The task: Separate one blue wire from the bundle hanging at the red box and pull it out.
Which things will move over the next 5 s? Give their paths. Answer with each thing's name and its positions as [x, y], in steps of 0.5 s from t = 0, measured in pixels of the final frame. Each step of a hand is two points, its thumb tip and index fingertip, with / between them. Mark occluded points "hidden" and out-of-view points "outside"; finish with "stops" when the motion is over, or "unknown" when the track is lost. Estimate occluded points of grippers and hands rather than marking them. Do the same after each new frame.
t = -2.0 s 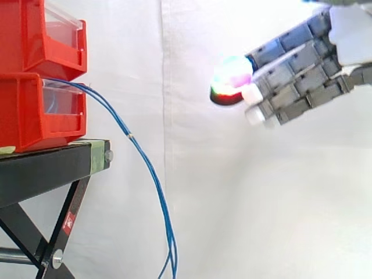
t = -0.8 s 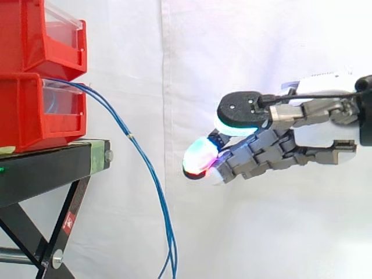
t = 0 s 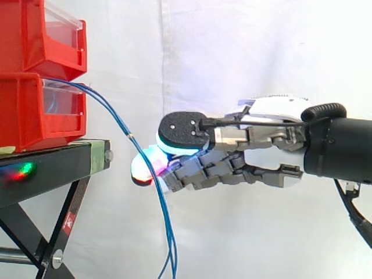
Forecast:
five-fingered robot hand: [164, 144]/[140, 170] [145, 137]/[122, 158] [127, 150]/[111, 172] [124, 154]/[109, 175] [121, 156]/[109, 178] [126, 190]/[115, 215] [128, 185]/[108, 216] [134, 161]/[113, 192] [132, 138]/[114, 170] [131, 138]/[115, 166] [130, 140]/[118, 163]

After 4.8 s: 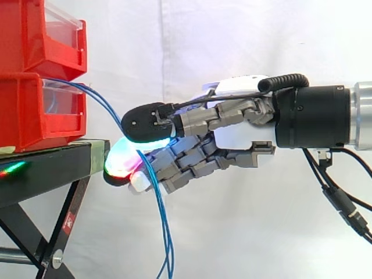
bundle of blue wires: [144, 159] [144, 159] [144, 159] [144, 159] [144, 159] [144, 158] [144, 158] [145, 156] [150, 152] [154, 151] [155, 151]
five-fingered robot hand: [130, 142]/[117, 166] [131, 138]/[119, 159] [129, 129]/[120, 153] [129, 130]/[120, 152] [130, 138]/[122, 156] [130, 140]/[122, 154] [128, 139]/[122, 151] [126, 129]/[119, 143] [125, 110]/[114, 127] [129, 103]/[115, 120] [133, 104]/[119, 121]

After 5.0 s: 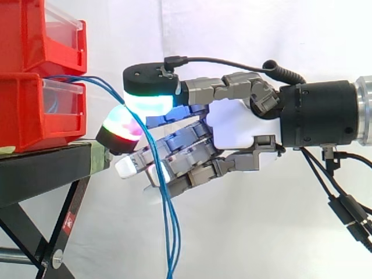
bundle of blue wires: [155, 151] [154, 149] [154, 147] [160, 147] [178, 140] [197, 132] [202, 128] [192, 130] [166, 142] [179, 139] [193, 137]
five-fingered robot hand: [133, 104]/[119, 121] [133, 99]/[119, 116] [133, 95]/[120, 112] [133, 95]/[119, 112] [133, 95]/[120, 113] [133, 95]/[121, 113] [134, 94]/[122, 114] [136, 94]/[124, 114] [139, 95]/[126, 112] [140, 96]/[128, 113] [141, 96]/[129, 113]

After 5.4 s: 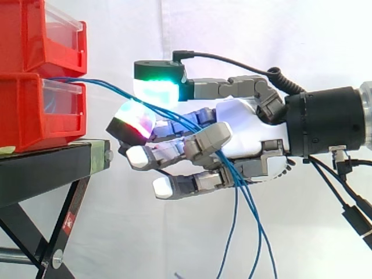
bundle of blue wires: [205, 135] [222, 136] [236, 131] [247, 121] [258, 111] [258, 111] [258, 112] [258, 111] [261, 109] [269, 104] [269, 105]
five-fingered robot hand: [142, 96]/[131, 113] [157, 98]/[149, 115] [169, 93]/[164, 110] [178, 83]/[174, 101] [188, 74]/[185, 93] [188, 69]/[187, 93] [188, 69]/[188, 93] [190, 72]/[189, 93] [194, 73]/[192, 92] [202, 73]/[201, 90] [203, 76]/[202, 91]

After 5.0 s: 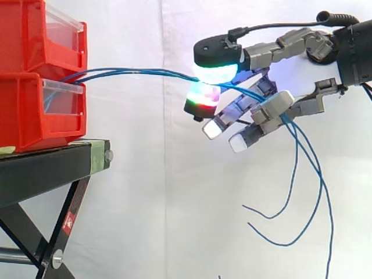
bundle of blue wires: [269, 105] [268, 105] [267, 107] [266, 108] [264, 108] [263, 109] [263, 108] [262, 108] [265, 108] stops
five-fingered robot hand: [203, 76]/[202, 91] [205, 78]/[203, 93] [209, 87]/[203, 94] [214, 95]/[203, 95] [213, 95]/[203, 95] [212, 95]/[203, 95] [208, 89]/[203, 94] [205, 71]/[205, 94] [205, 74]/[207, 95] [203, 76]/[206, 95] [205, 80]/[206, 96]

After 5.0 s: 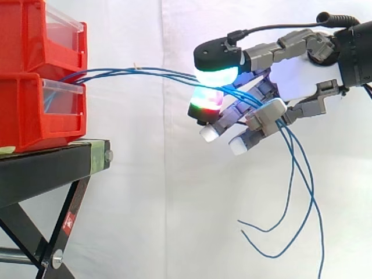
bundle of blue wires: [266, 109] [262, 109] [260, 112] [262, 113] [262, 113] [261, 113] [260, 113] [260, 114] [259, 115] [261, 114] [263, 113]
five-fingered robot hand: [205, 80]/[206, 96] [205, 81]/[206, 96] [209, 91]/[206, 96] [210, 89]/[206, 95] [210, 89]/[206, 96] [209, 91]/[206, 96] [209, 90]/[206, 96] [207, 82]/[206, 94] [206, 73]/[206, 92] [203, 70]/[206, 91] [201, 70]/[206, 91]

